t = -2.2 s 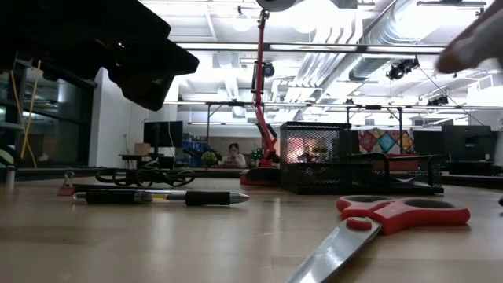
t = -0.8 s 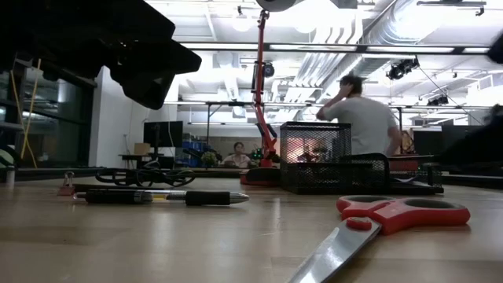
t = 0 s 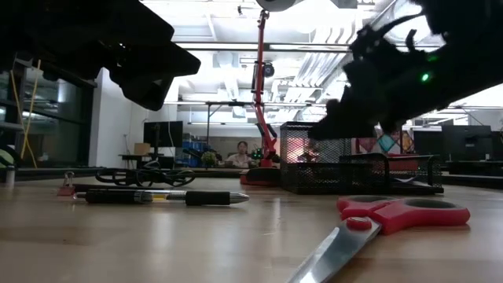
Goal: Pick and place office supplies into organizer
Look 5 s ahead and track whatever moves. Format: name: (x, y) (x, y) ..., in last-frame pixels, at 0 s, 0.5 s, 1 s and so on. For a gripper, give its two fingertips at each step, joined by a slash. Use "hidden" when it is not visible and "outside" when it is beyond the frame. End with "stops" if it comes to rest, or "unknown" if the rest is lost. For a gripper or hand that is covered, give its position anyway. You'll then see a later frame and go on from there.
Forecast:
robot's left gripper: (199, 51)/(174, 22) (199, 51)/(175, 21) (199, 50)/(174, 21) (199, 51)/(174, 21) (200, 47)/(174, 20) (195, 121)/(192, 111) (171, 112)/(171, 102) (94, 74)/(87, 59) (57, 147)/(54, 139) (26, 185)/(15, 186) (29, 176)/(15, 178)
robot's right gripper: (310, 136)/(312, 137) (310, 145)/(313, 145) (309, 149)/(313, 149) (307, 150)/(314, 150) (291, 117)/(297, 121) (304, 100)/(307, 105) (315, 101)/(316, 107) (311, 103)/(313, 106) (309, 100)/(311, 104) (310, 101)/(311, 105) (311, 103)/(312, 108)

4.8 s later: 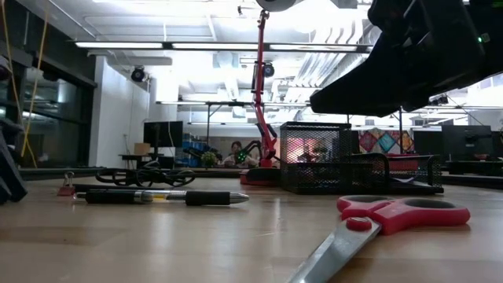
robot's left gripper: (21, 186)/(6, 188) (44, 133)/(31, 133) (55, 98)/(51, 98) (65, 127)/(49, 135) (59, 153)/(47, 160) (52, 90)/(27, 80) (21, 73)/outside (58, 125)/(27, 115) (77, 153)/(56, 150) (74, 159)/(52, 157) (74, 172)/(53, 174)
robot's right gripper: (311, 103)/(312, 108) (312, 104)/(312, 109) (312, 105)/(312, 110) (312, 106)/(313, 111) (314, 110)/(314, 115) (313, 126)/(314, 129) (307, 110)/(308, 115) (307, 112)/(308, 117) stops

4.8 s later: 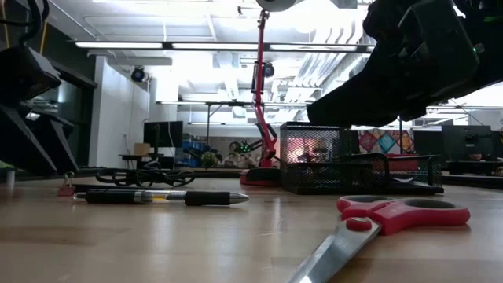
pink binder clip: (67, 186) (67, 186) (67, 186) (67, 185) (102, 151) (178, 133) (262, 121) (302, 124) hidden hidden hidden
robot's left gripper: (73, 166)/(52, 166) (78, 170)/(59, 173) (77, 169)/(62, 171) (64, 172)/(64, 172) (98, 136)/(97, 136) (174, 89)/(173, 89) (258, 99)/(258, 99) (308, 117)/(308, 117) (310, 118)/(311, 117) (308, 125)/(314, 119) (317, 114)/(318, 109)
robot's right gripper: (308, 114)/(309, 118) (309, 117)/(310, 122) (309, 117)/(310, 122) (309, 117)/(310, 122) (306, 109)/(308, 114) (321, 53)/(323, 60) (343, 25)/(344, 33) outside outside outside (382, 1)/(375, 12)

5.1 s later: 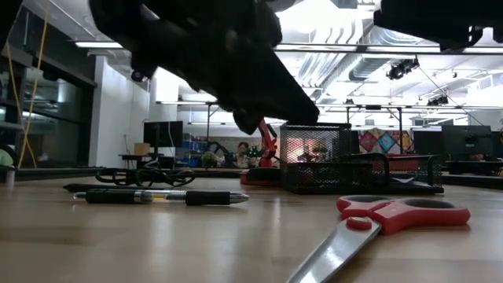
robot's left gripper: (318, 108)/(318, 103) (261, 5)/outside (148, 20)/(142, 13) outside outside outside stops
robot's right gripper: (382, 9)/(375, 20) (379, 23)/(372, 33) (318, 54)/(315, 63) (197, 114)/(205, 115) (193, 159)/(201, 157) (179, 156)/(188, 159) (179, 157)/(192, 156) (179, 187)/(191, 183) (183, 215)/(194, 209) (185, 208)/(186, 207) (177, 197)/(179, 196)

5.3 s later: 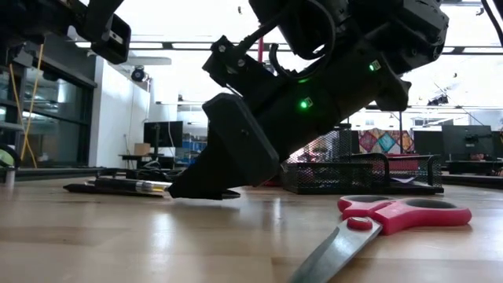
black and clear pen: (162, 188) (166, 141) (194, 78) (210, 36) (207, 7) hidden hidden hidden hidden hidden hidden
robot's right gripper: (175, 192)/(176, 191) (174, 140)/(175, 140) (201, 79)/(202, 79) (225, 48)/(226, 48) outside outside outside outside outside stops

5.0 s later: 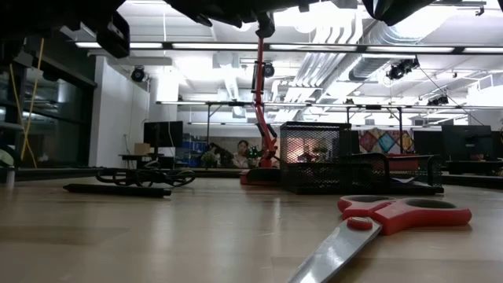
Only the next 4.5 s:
black and clear pen: hidden hidden hidden (182, 24) (223, 55) (265, 86) (283, 103) (290, 111) (300, 124) (307, 141)
robot's left gripper: outside outside outside (174, 4)/outside (236, 24)/(236, 20) (268, 54)/(269, 51) (273, 77)/(274, 75) (276, 83)/(277, 81) (296, 98)/(297, 95) (293, 103)/(297, 98)
robot's right gripper: outside/(170, 1) (168, 1)/(176, 6) (187, 4)/(209, 13) outside outside outside outside outside outside outside

